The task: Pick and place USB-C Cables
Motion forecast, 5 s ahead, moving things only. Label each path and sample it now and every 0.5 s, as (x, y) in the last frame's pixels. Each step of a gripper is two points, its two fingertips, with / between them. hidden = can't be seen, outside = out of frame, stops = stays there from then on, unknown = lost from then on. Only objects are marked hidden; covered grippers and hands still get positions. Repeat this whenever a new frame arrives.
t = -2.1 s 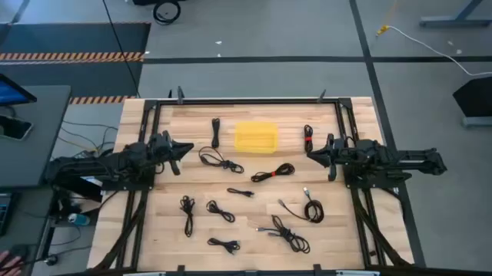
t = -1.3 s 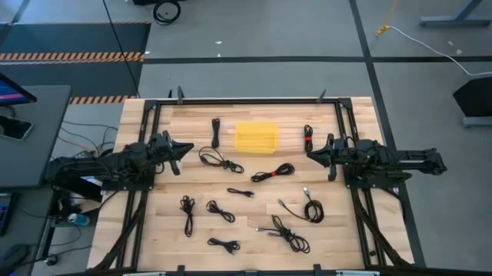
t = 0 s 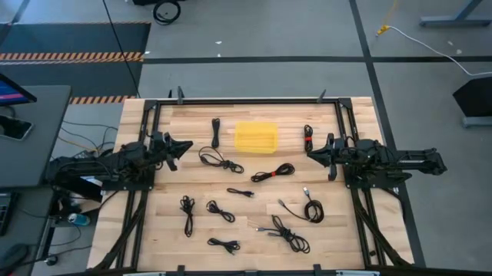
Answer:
black cable with red strap: (308, 139) (308, 139) (308, 139) (308, 139) (308, 139) (308, 139) (309, 137) (310, 134) (299, 135) (280, 137) (262, 139)
robot's right gripper: (307, 153)/(307, 152) (331, 124)/(330, 123) (323, 119)/(324, 117) (315, 132)/(320, 129) (312, 145)/(318, 143) (301, 143)/(311, 141) (303, 144)/(312, 142) (305, 141)/(307, 141) (306, 119)/(308, 119) (277, 114)/(278, 112) (260, 142)/(260, 141)

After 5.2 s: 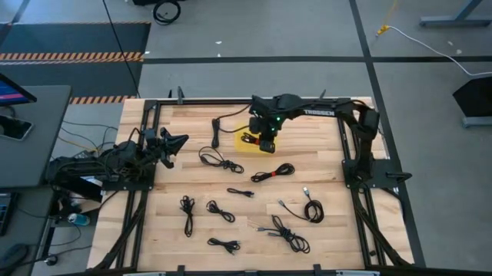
robot's right gripper: (260, 145)/(260, 143) (262, 139)/(263, 138) (264, 140)/(265, 138) (263, 143)/(263, 142) (259, 150)/(259, 149) (259, 153)/(259, 151) (255, 151)/(255, 146) (248, 138)/(248, 134) (266, 149)/(266, 148) (259, 145)/(259, 139) (261, 149)/(259, 141)

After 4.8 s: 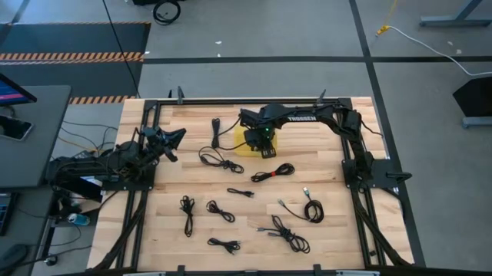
robot's left gripper: (186, 129)/(186, 130) (186, 129)/(186, 130) (186, 129)/(186, 130) (186, 129)/(186, 130) (186, 129)/(186, 130) (186, 129)/(186, 130) (189, 133)/(189, 134) (200, 129)/(204, 133) (211, 118)/(217, 122) (216, 127)/(222, 129) (213, 131)/(219, 133)
robot's right gripper: (262, 150)/(260, 142) (263, 146)/(262, 141) (258, 144)/(258, 142) (253, 132)/(253, 130) (256, 135)/(256, 133) (255, 138)/(257, 132) (238, 129)/(239, 123) (233, 105)/(235, 98) (266, 84)/(267, 74) (304, 78)/(304, 66) (303, 84)/(303, 72)

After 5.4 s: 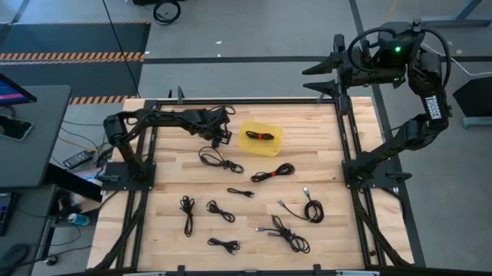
tightly bundled black cable: (216, 133) (217, 130) (227, 131) (243, 135) (256, 139) (260, 138) (260, 140) (258, 143) stops
robot's left gripper: (213, 135)/(219, 137) (220, 137)/(222, 137) (229, 124)/(230, 125) (242, 128)/(242, 129) (248, 137)/(247, 139) (257, 135)/(256, 136) (252, 139)/(252, 140) (252, 143)/(251, 144) (257, 137)/(255, 143) (247, 130)/(248, 135) (238, 162)/(239, 167)

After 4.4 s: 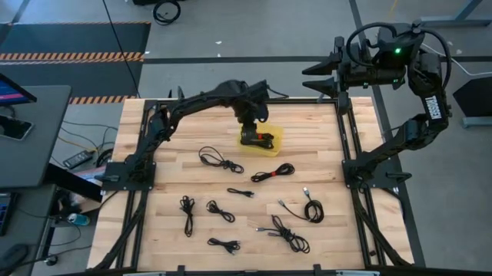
robot's left gripper: (253, 127)/(253, 133) (240, 155)/(240, 160) (233, 159)/(234, 165) (231, 161)/(232, 166) (225, 152)/(226, 158) (216, 133)/(218, 139) (205, 148)/(207, 153) (220, 149)/(220, 154) (229, 144)/(229, 149) (225, 145)/(224, 155) (225, 154)/(224, 162)
robot's right gripper: (303, 84)/(303, 73) (303, 88)/(303, 78) (304, 91)/(304, 81) (306, 97)/(305, 86) (308, 98)/(307, 87) (309, 97)/(308, 86) (307, 90)/(306, 79) (306, 87)/(306, 77) stops

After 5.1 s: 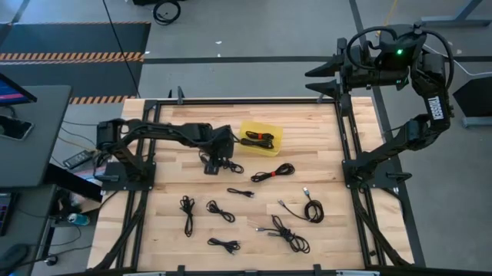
loosely looped black cable: (220, 160) (220, 160) (220, 161) (229, 151) (244, 137) (254, 140) (258, 140) (253, 137) stops
robot's left gripper: (225, 155)/(223, 164) (229, 159)/(227, 168) (228, 161)/(227, 167) (237, 157)/(237, 159) (257, 127)/(257, 129) (268, 144)/(267, 146) (265, 135)/(265, 137) (261, 136)/(260, 139) (261, 132)/(260, 140) (237, 131)/(238, 140) (212, 143)/(215, 151)
robot's right gripper: (306, 86)/(306, 75) (306, 86)/(306, 75) (306, 86)/(306, 75) (306, 86)/(306, 75) (306, 86)/(306, 75) (306, 86)/(306, 75) (306, 87)/(306, 77) (306, 87)/(306, 77) (307, 90)/(306, 79) (307, 96)/(307, 86) (292, 135)/(293, 128)

